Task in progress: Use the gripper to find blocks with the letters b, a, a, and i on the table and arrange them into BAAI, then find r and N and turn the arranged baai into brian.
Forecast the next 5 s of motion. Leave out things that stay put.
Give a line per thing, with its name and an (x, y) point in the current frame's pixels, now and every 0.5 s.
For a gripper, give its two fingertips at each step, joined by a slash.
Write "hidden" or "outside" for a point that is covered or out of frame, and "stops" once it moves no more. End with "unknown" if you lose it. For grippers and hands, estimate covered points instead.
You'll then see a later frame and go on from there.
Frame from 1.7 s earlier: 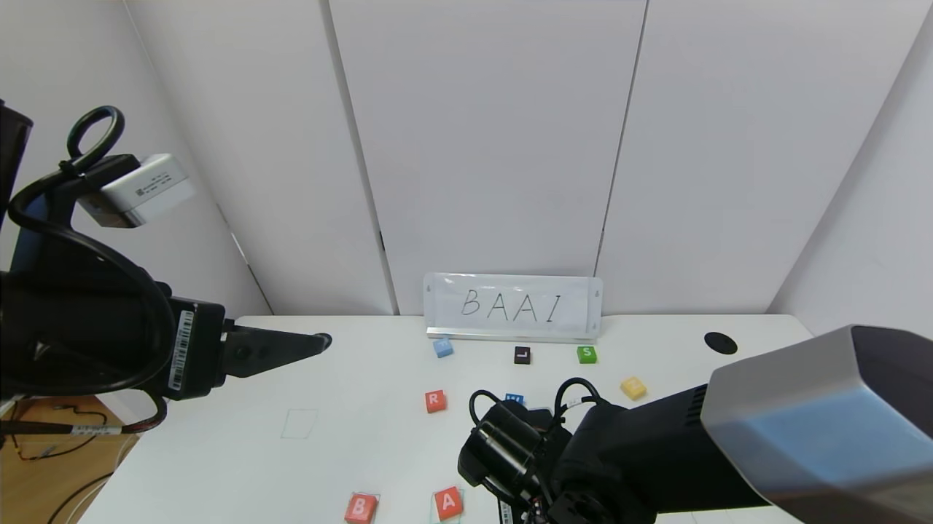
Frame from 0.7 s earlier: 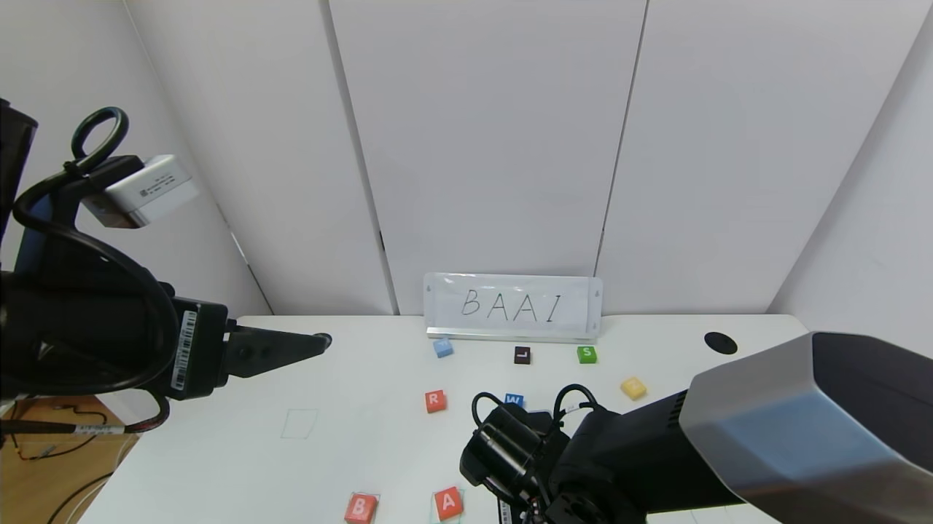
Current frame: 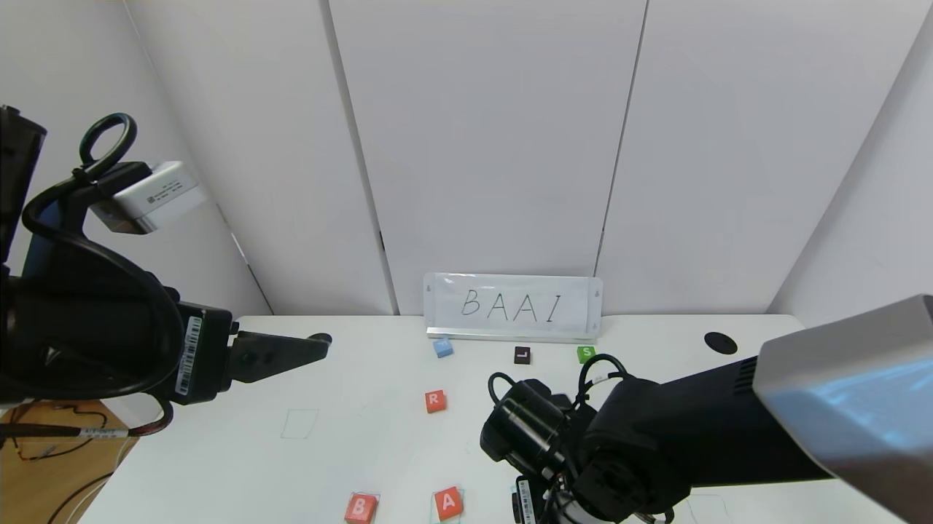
purple letter I block: hidden hidden hidden hidden hidden hidden hidden (628, 463) (635, 469) (641, 480) (641, 499)
robot's left gripper: (231, 333)/(321, 350) (231, 333)/(321, 350) (230, 334)/(320, 352) (229, 335)/(318, 354) (235, 339)/(324, 360) (240, 341)/(328, 363) (244, 343)/(331, 366) (244, 345)/(331, 369) (243, 345)/(330, 371) stops
robot's right gripper: (526, 520)/(592, 511) (583, 516)/(646, 484) (613, 492)/(667, 457) (621, 491)/(664, 450) (611, 489)/(654, 450) (615, 490)/(651, 455) (629, 478)/(640, 466) (630, 479)/(641, 467) (642, 489)/(649, 472) (647, 505)/(646, 482) outside/(646, 500)

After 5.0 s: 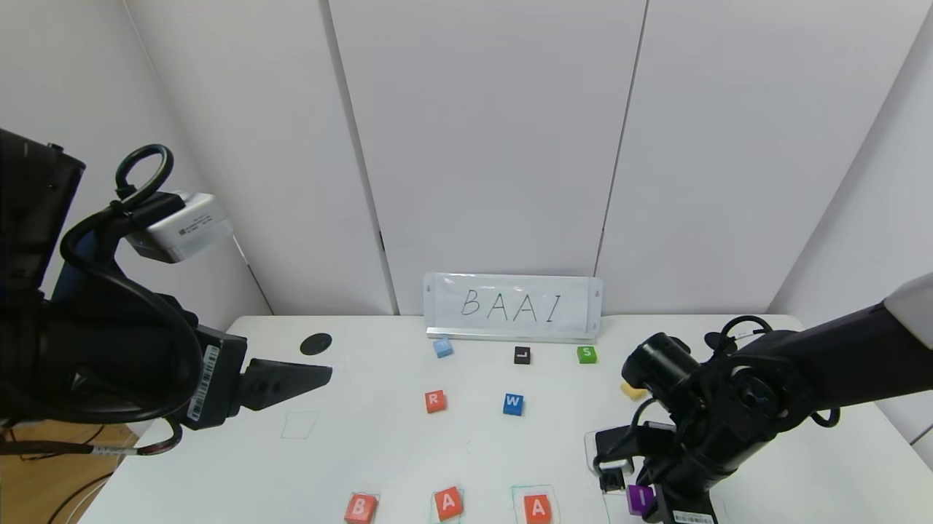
robot's left gripper: (239, 348)/(324, 375) (243, 353)/(327, 382) (245, 358)/(328, 390) (249, 361)/(331, 394) (251, 364)/(334, 399) (252, 365)/(334, 399) (253, 367)/(335, 403) (253, 366)/(335, 404) (260, 360)/(341, 394) (232, 369)/(318, 396) (96, 362)/(208, 387)
robot's right gripper: outside/(646, 500) outside/(642, 515) outside/(635, 516) outside/(633, 515) outside/(628, 501) outside/(627, 489) outside/(633, 464) (593, 443)/(643, 405) (674, 397)/(749, 381) (777, 373)/(872, 360) outside

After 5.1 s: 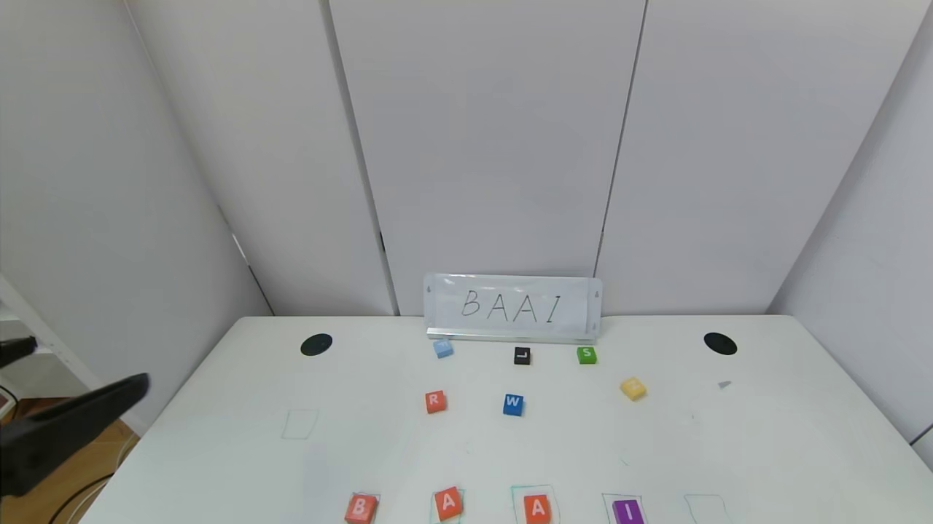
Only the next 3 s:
robot's left gripper: (15, 354)/(133, 385) outside outside outside outside outside outside

